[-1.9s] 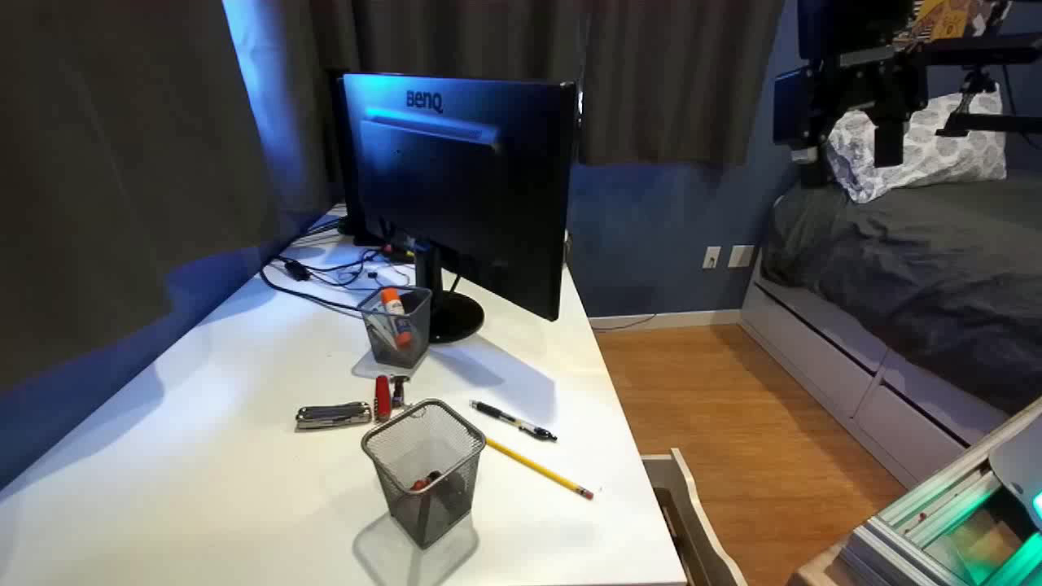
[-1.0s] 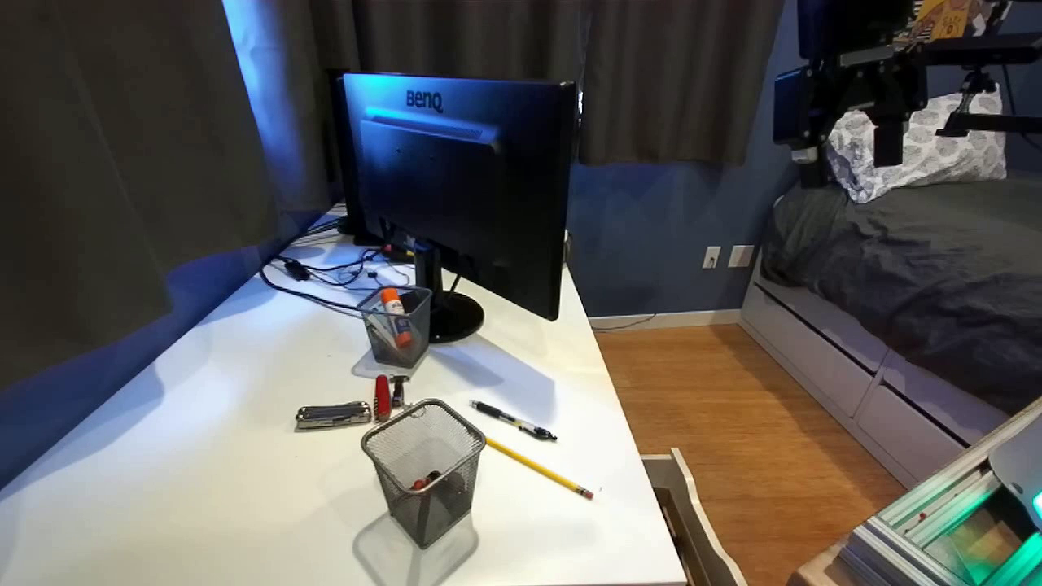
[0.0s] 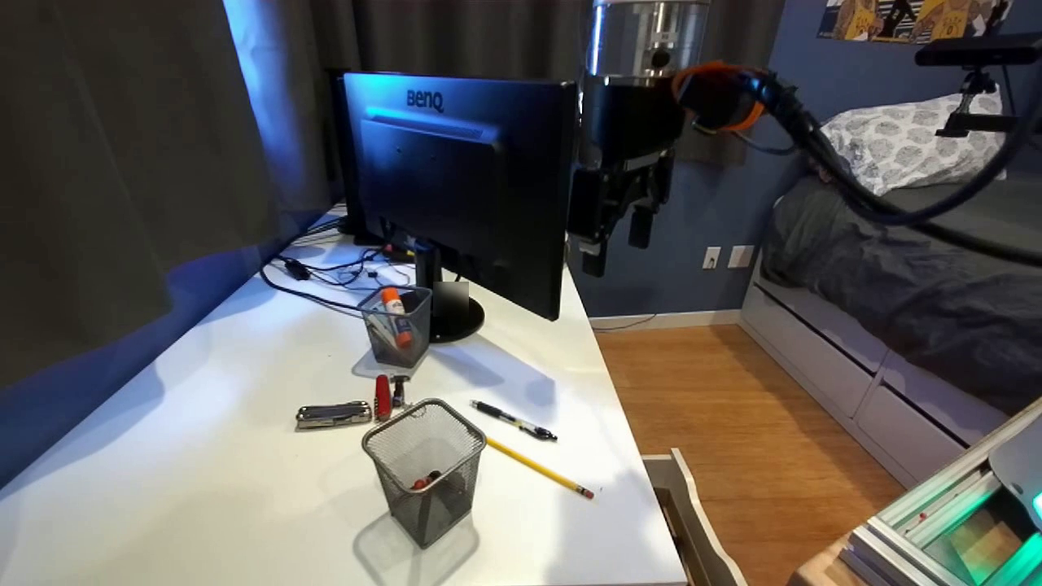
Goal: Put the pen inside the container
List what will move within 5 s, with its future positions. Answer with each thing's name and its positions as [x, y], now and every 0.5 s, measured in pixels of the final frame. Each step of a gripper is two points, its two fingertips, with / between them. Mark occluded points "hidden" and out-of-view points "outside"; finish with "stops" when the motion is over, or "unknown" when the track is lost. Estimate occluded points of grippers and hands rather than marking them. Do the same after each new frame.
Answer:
gripper: [640, 247]/[597, 272] [625, 256]/[585, 281] [570, 287]/[537, 315] [542, 309]/[513, 339] [543, 313]/[514, 344] [533, 336]/[502, 370] [526, 347]/[493, 380] [531, 364]/[502, 402] [542, 382]/[517, 422] [519, 370]/[492, 408] [504, 377]/[480, 410]

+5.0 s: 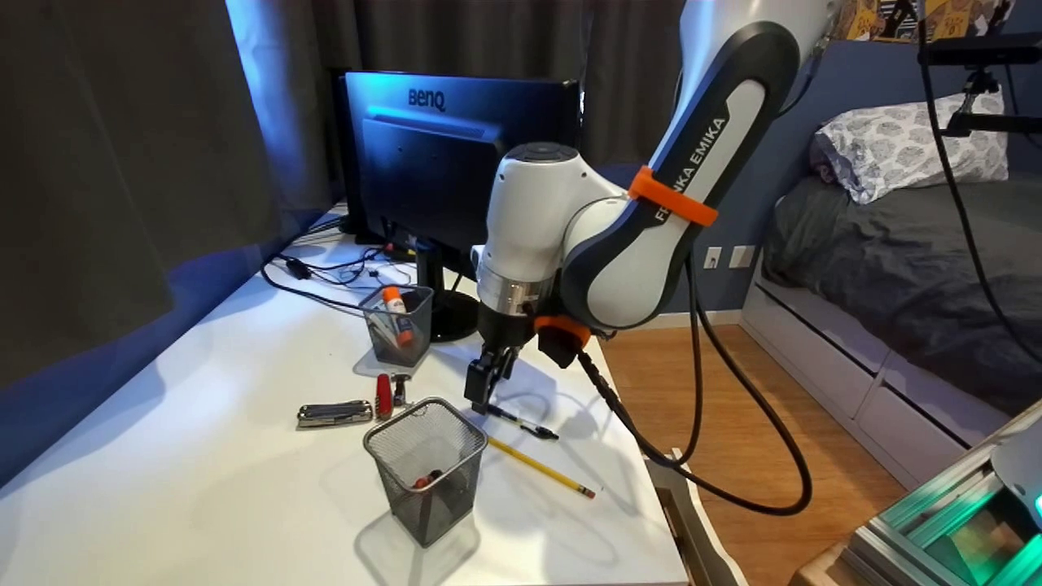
black pen: [515, 422] [518, 417] [504, 399] [480, 374] [457, 350] [427, 333] [425, 364] [416, 375] [404, 374] [425, 472] [429, 480]
gripper: [504, 377]/[480, 410] [491, 396]/[482, 410] [483, 400]/[480, 406] [447, 365]/[444, 370] [411, 335]/[408, 340] [379, 303]/[378, 308] [385, 343]/[386, 349] [374, 346]/[376, 351] [367, 345]/[368, 351] [364, 343]/[369, 365] [372, 317]/[382, 353]

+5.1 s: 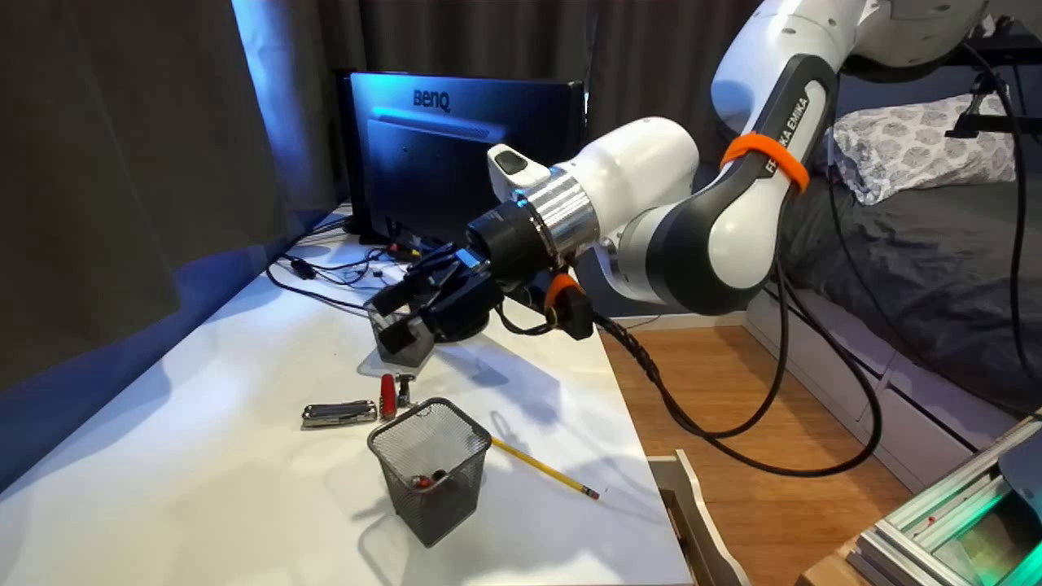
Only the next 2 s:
gripper: [375, 311]/[381, 343] [387, 305]/[379, 329] [444, 308]/[435, 331] [511, 287]/[511, 315] [506, 263]/[505, 292]

